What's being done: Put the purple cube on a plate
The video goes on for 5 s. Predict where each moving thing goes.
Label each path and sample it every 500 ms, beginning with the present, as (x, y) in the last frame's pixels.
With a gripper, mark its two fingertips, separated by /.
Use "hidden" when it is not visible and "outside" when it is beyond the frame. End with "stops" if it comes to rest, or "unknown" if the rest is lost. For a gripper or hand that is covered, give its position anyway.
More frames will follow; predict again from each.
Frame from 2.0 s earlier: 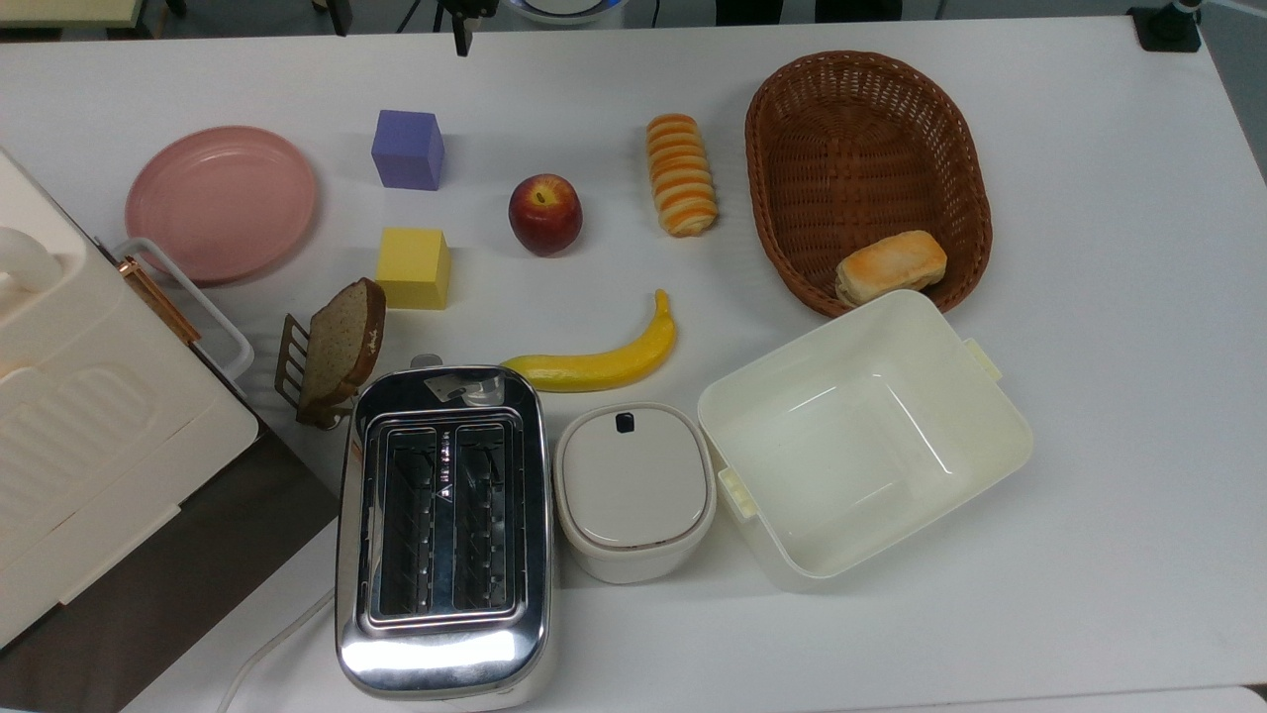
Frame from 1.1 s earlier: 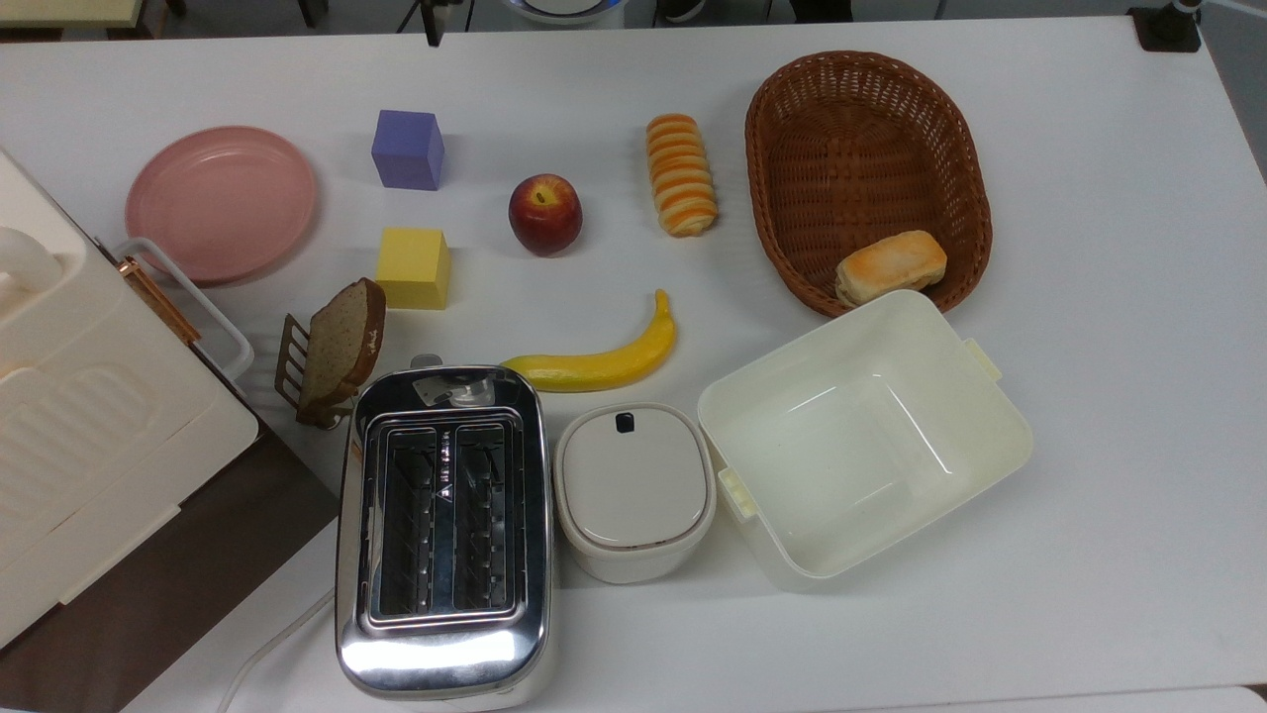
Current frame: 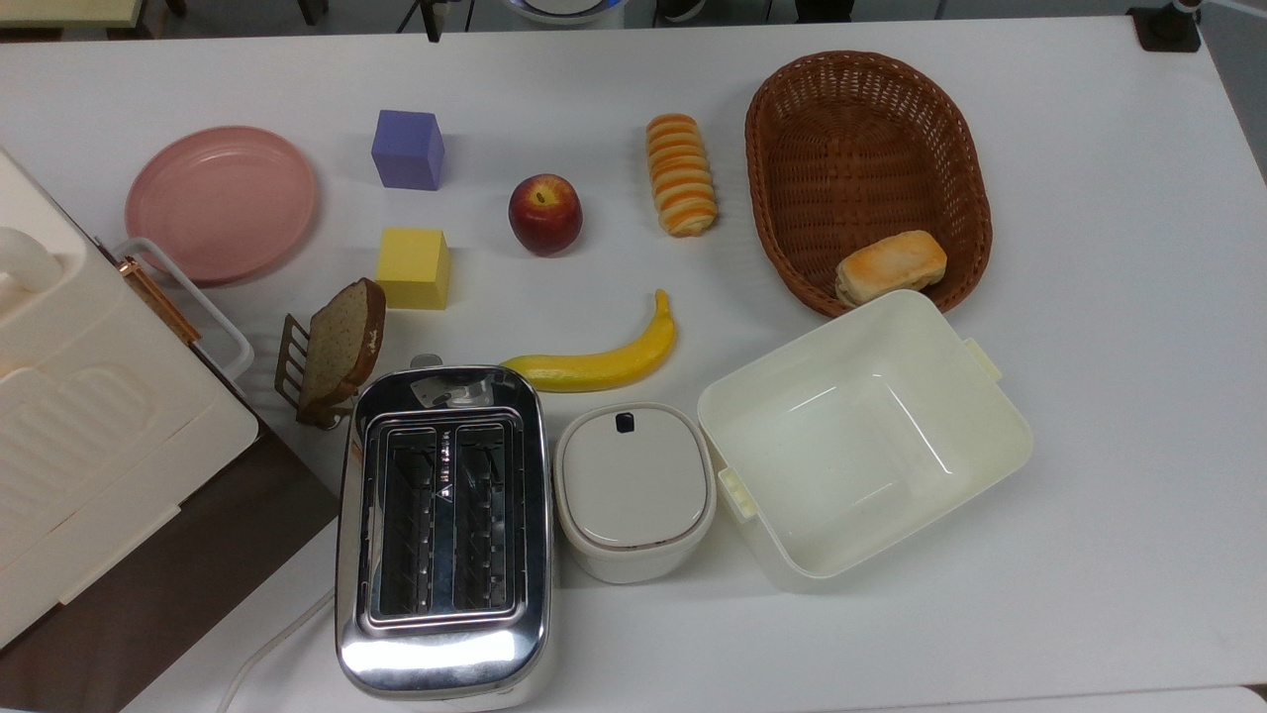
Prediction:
gripper: (318, 8)/(429, 24) (336, 22)/(445, 36) (408, 29)/(504, 36) (355, 32)/(444, 43) (352, 40)/(440, 60) (328, 42)/(417, 68) (342, 36)/(434, 65) (357, 51)/(447, 78) (362, 87)/(449, 112) (354, 81)/(436, 105) (326, 78)/(406, 104)

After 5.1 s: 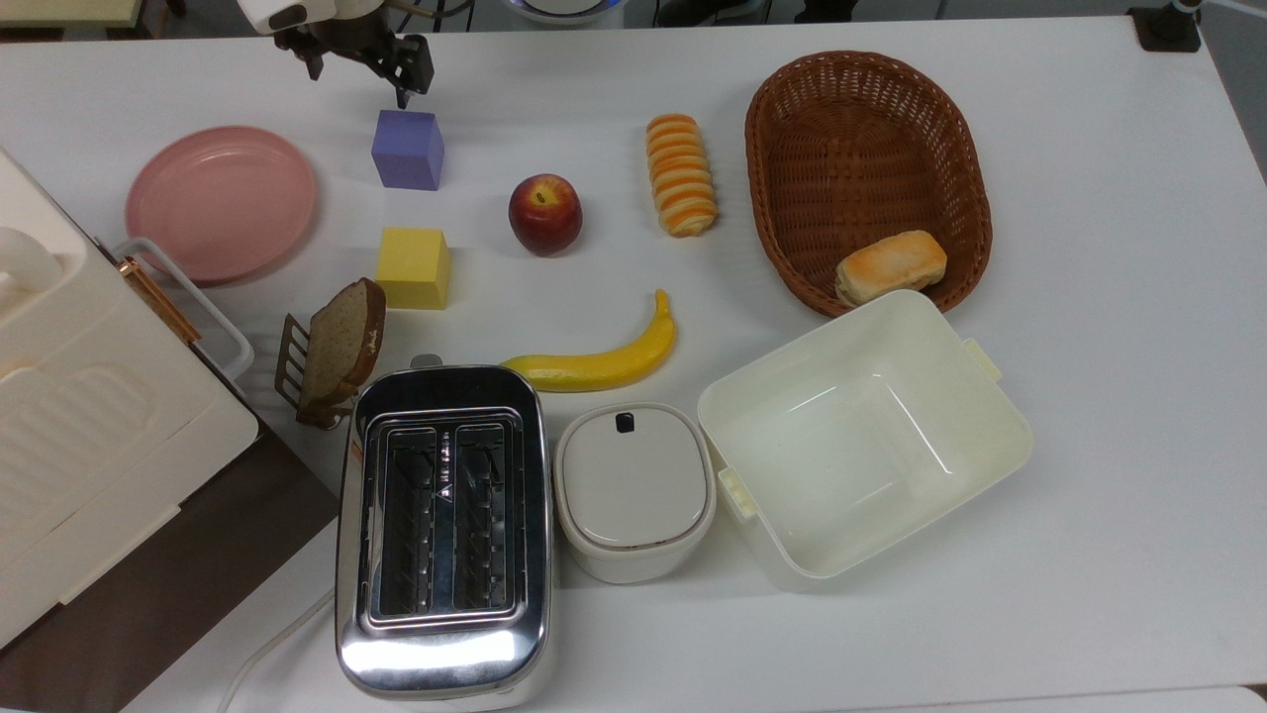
purple cube: (408, 151) (408, 151) (408, 151) (399, 151) (365, 142) (315, 129) (255, 154) (226, 169) (214, 183) (204, 208) (204, 208)
gripper: (322, 80)/(402, 106) (338, 104)/(418, 127) (352, 122)/(433, 141) (357, 151)/(432, 166) (369, 159)/(418, 169) (291, 127)/(340, 145) (229, 149)/(277, 170) (196, 168)/(242, 190) (181, 157)/(248, 191) (179, 153)/(253, 193) (299, 40)/(396, 73)

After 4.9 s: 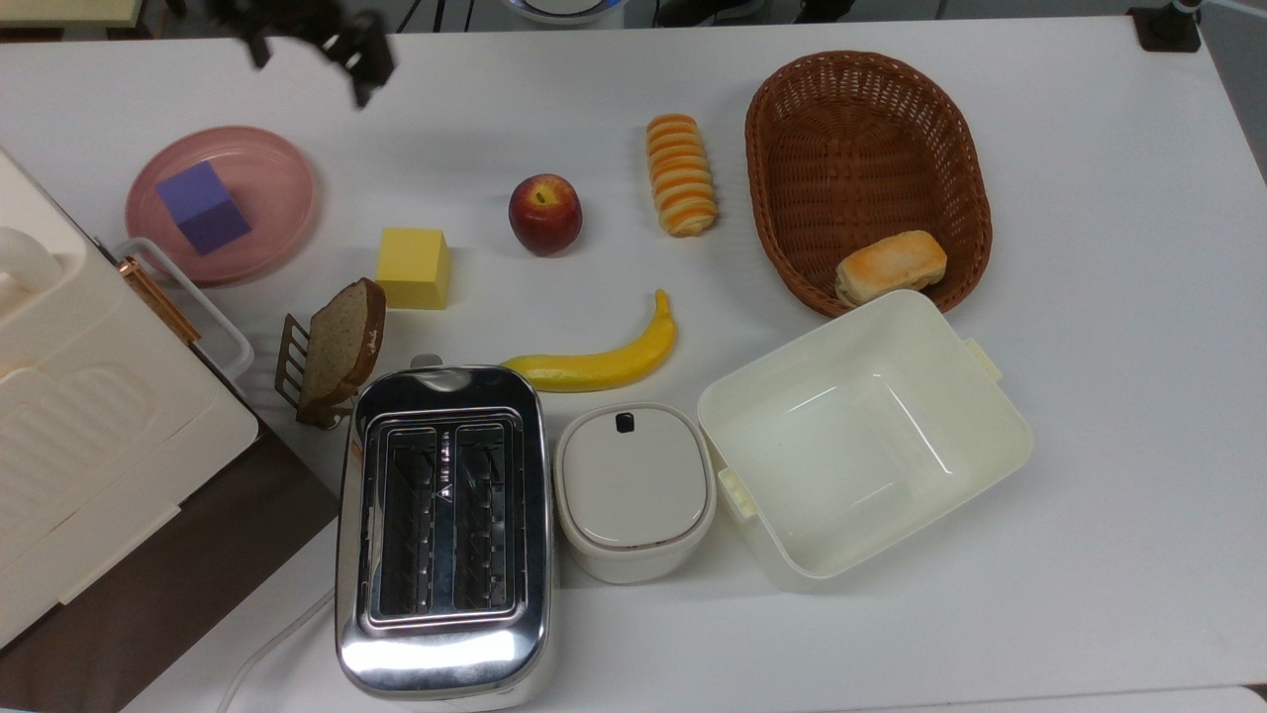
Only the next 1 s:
gripper: (271, 58)/(363, 95) (388, 29)/(492, 53) (399, 25)/(505, 46)

